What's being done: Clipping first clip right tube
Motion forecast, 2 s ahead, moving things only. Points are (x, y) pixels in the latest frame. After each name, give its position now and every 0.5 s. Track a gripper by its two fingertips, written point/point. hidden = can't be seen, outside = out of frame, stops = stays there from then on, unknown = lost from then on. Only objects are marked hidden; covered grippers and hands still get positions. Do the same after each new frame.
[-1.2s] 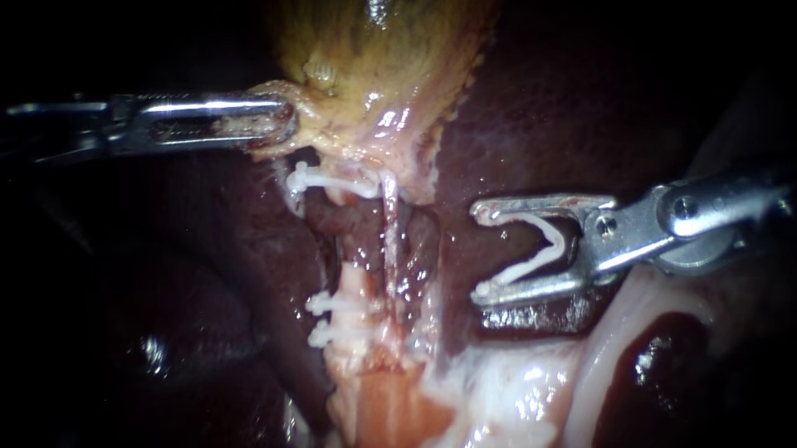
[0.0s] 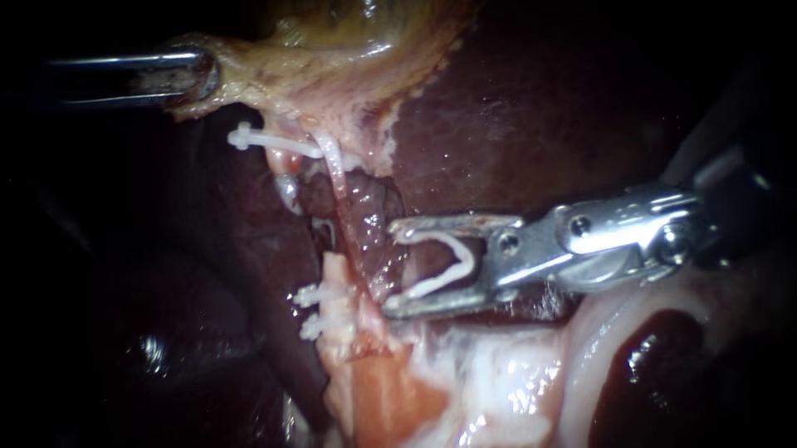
white surgical clip: (441, 265) (370, 285) (347, 322) (343, 341) (340, 345)
right gripper: (391, 228)/(385, 309) (328, 253)/(313, 333) (292, 290)/(292, 372) (283, 312)/(289, 393) (281, 338)/(284, 380)

